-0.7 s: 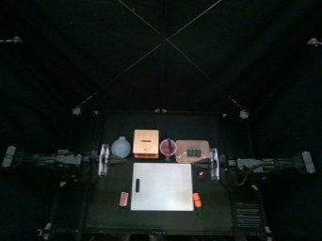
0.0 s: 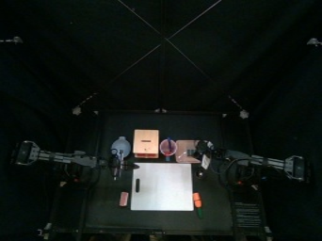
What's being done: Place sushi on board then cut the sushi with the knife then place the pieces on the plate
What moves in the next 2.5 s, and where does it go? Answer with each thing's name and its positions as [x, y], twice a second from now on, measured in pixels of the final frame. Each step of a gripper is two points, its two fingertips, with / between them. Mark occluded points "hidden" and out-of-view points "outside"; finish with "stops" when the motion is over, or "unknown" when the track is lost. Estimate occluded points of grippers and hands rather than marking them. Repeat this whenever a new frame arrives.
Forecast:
dark green sushi roll: [194, 152] [194, 152] [194, 152] [194, 152] [193, 152] [187, 156]
right gripper: [187, 156]/[188, 159] [190, 151]/[190, 159] [192, 148]/[192, 158] [194, 149]/[193, 156] [193, 150]/[192, 155] [187, 154]/[185, 158]

